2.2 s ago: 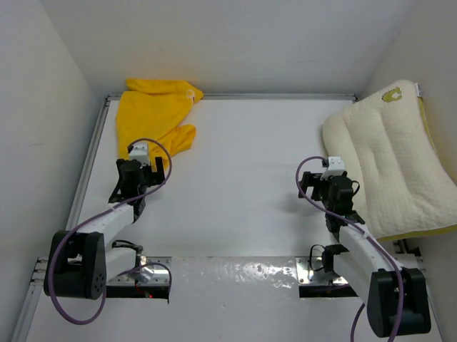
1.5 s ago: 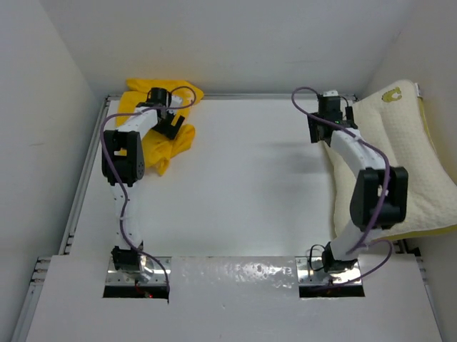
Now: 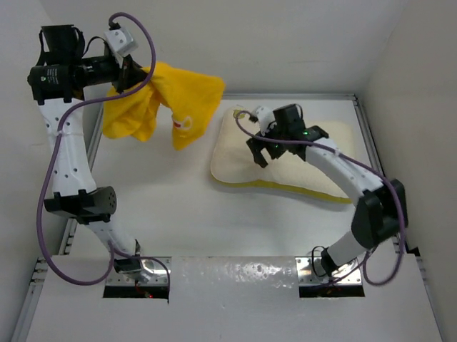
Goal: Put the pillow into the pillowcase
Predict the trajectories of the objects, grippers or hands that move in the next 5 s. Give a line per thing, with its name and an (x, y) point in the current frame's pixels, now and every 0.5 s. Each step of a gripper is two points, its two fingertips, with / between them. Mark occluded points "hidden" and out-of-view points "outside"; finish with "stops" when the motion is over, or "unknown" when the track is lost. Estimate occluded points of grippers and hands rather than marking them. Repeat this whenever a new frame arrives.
cream pillow: (286, 154) (286, 154) (286, 154) (286, 154) (286, 154) (286, 154) (286, 154) (286, 157) (286, 164) (286, 170) (286, 170)
yellow pillowcase: (164, 103) (189, 152) (200, 180) (196, 176) (131, 132) (102, 129) (144, 174) (144, 172) (144, 168) stops
robot's left gripper: (149, 74)/(149, 74) (139, 108)/(157, 116) (128, 167)/(145, 181) (137, 166)/(137, 166) (48, 65)/(48, 65) (170, 106)/(172, 108) (152, 119)/(155, 122) (146, 158)/(156, 165) (153, 144)/(153, 144) (157, 115)/(157, 115) (170, 124)/(170, 124)
robot's right gripper: (256, 159)/(272, 144) (215, 145)/(227, 131) (215, 201)/(224, 178) (215, 194)/(215, 194) (215, 97)/(215, 97) (214, 118)/(221, 115) (223, 124)/(234, 120) (217, 160)/(233, 145) (240, 169)/(240, 169) (242, 202)/(250, 179) (223, 141)/(235, 126)

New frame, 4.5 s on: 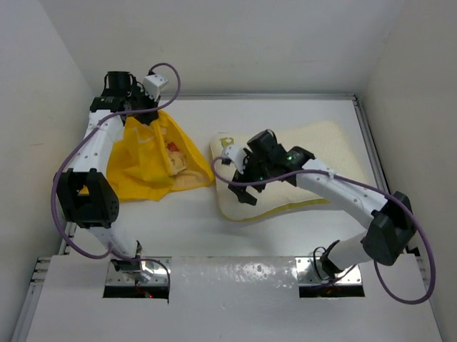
cream pillow: (286, 170) (286, 170) (266, 182) (256, 180) (254, 172) (253, 171) (253, 170) (252, 165) (252, 156) (249, 160) (242, 165)
yellow pillowcase: (145, 164) (144, 166) (146, 167) (146, 167) (144, 165) (142, 165) (141, 164) (138, 162) (139, 166) (140, 172) (140, 186)
robot's left gripper: (158, 116)/(158, 116) (170, 125)/(170, 125) (179, 129)/(179, 129) (182, 131)/(182, 131) (188, 131)/(189, 134) (156, 112)/(157, 112) (146, 170)/(164, 180) (153, 173)/(153, 173) (153, 156)/(153, 156) (166, 145)/(166, 145) (146, 139)/(157, 152)
robot's right gripper: (240, 197)/(249, 175) (224, 146)/(235, 131) (232, 164)/(232, 164) (199, 147)/(199, 147) (203, 134)/(205, 132) (245, 134)/(245, 134) (213, 204)/(217, 179) (207, 188)/(207, 188) (199, 150)/(199, 150) (195, 167)/(195, 167) (207, 149)/(213, 142)

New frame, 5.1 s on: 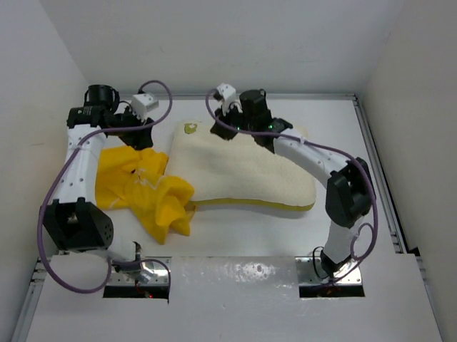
cream pillow: (241, 166) (246, 175) (251, 185) (247, 191) (246, 187) (247, 189) (243, 178) (242, 177) (242, 177) (242, 177) (249, 174)
yellow pillowcase: (140, 188) (139, 184) (137, 181) (138, 181) (139, 181) (139, 181) (137, 173) (137, 171) (137, 169) (137, 168) (139, 164)
robot's left gripper: (146, 138)/(153, 144) (143, 169)/(160, 174) (154, 160)/(154, 160) (181, 132)/(181, 132) (183, 139)/(183, 139) (180, 135)/(180, 135) (179, 135)/(179, 135) (176, 128)/(190, 141) (138, 152)/(149, 156) (143, 192)/(158, 196) (146, 189)/(146, 189)
robot's right gripper: (210, 131)/(211, 130) (192, 137)/(206, 130) (202, 146)/(202, 146) (198, 161)/(198, 161) (198, 152)/(198, 152) (200, 155)/(200, 155) (200, 141)/(200, 141) (199, 143)/(216, 132) (197, 145)/(205, 132) (195, 216)/(197, 192) (210, 197)/(210, 197)

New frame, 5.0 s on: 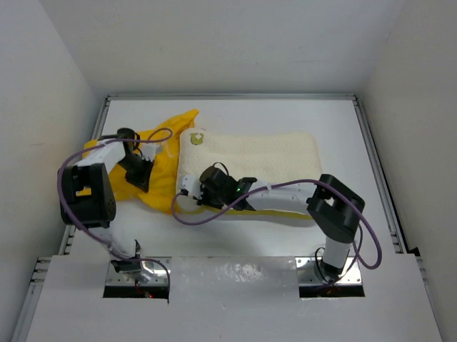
cream pillow: (248, 175) (270, 166) (277, 163) (277, 163) (277, 163) (277, 163) (277, 164) (279, 164) stops
yellow pillowcase: (139, 164) (131, 163) (132, 170) (137, 177) (146, 183) (153, 187) (153, 187) (158, 182) (161, 174) (156, 172) (156, 172)
robot's left gripper: (146, 189)/(146, 189) (121, 107)/(121, 107) (125, 119)/(125, 119) (139, 114)/(139, 114) (154, 104)/(170, 112) (132, 115)/(137, 118) (122, 199)/(139, 208) (122, 143)/(124, 144) (137, 129)/(139, 130) (158, 151)/(171, 166) (160, 162)/(160, 162)
robot's right gripper: (210, 197)/(210, 197) (201, 164)/(211, 138) (169, 160)/(175, 132) (152, 175)/(153, 172) (188, 192)/(188, 192) (207, 144)/(217, 139) (185, 202)/(195, 190) (208, 215)/(208, 215) (211, 154)/(211, 154) (228, 134)/(247, 124) (218, 138)/(232, 127)

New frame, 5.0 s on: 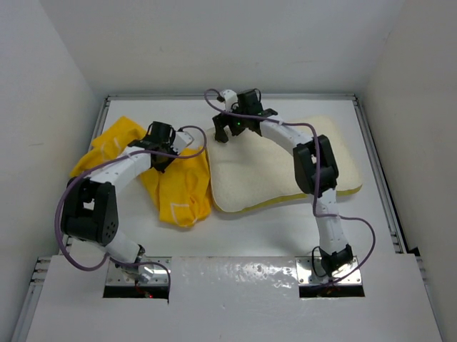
cream pillow: (281, 165) (292, 174) (245, 187) (235, 181) (229, 184) (236, 184) (240, 183) (240, 183) (240, 183) (239, 172) (233, 154)
yellow pillowcase: (156, 172) (157, 171) (150, 168) (142, 164) (139, 162) (137, 155) (138, 151) (142, 150) (144, 148) (147, 141) (141, 143)
robot's left gripper: (160, 164)/(160, 164) (160, 150)/(160, 150) (173, 146)/(173, 146) (171, 153)/(171, 153) (176, 146)/(176, 146) (182, 161)/(182, 161) (138, 137)/(146, 141) (139, 169)/(151, 175) (152, 164)/(160, 167) (155, 165)/(155, 165) (150, 161)/(150, 161)
robot's right gripper: (218, 136)/(233, 125) (239, 143)/(239, 143) (197, 158)/(197, 157) (182, 154)/(182, 154) (183, 163)/(183, 163) (182, 148)/(183, 148) (210, 135)/(214, 133) (191, 209)/(193, 182) (199, 220)/(199, 195) (194, 179)/(194, 179) (196, 153)/(196, 153)

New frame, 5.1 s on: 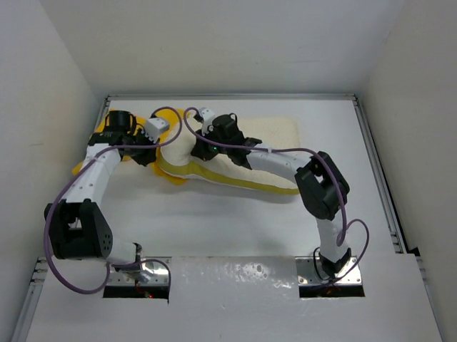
cream pillow: (231, 151) (230, 142) (228, 139) (226, 141) (226, 143) (214, 169) (211, 179) (215, 179) (217, 185) (223, 182) (224, 182)
yellow pillowcase: (140, 144) (141, 144) (139, 145) (136, 147) (135, 148) (147, 136) (152, 131) (152, 130) (153, 130) (163, 129) (163, 125)
robot's left gripper: (156, 159)/(156, 159) (169, 145)/(169, 145) (169, 161)/(177, 166) (152, 110)/(166, 115) (175, 128)/(175, 128) (184, 135)/(184, 135) (190, 132)/(198, 139) (191, 128)/(191, 128) (205, 131)/(205, 131) (205, 145)/(214, 159) (114, 150)/(118, 150)
robot's right gripper: (194, 150)/(194, 150) (189, 137)/(189, 137) (177, 159)/(191, 154) (203, 111)/(220, 107) (267, 132)/(285, 134) (253, 198)/(264, 193) (227, 152)/(244, 140) (207, 142)/(221, 137) (212, 147)/(212, 147) (224, 136)/(237, 137) (198, 133)/(209, 126)

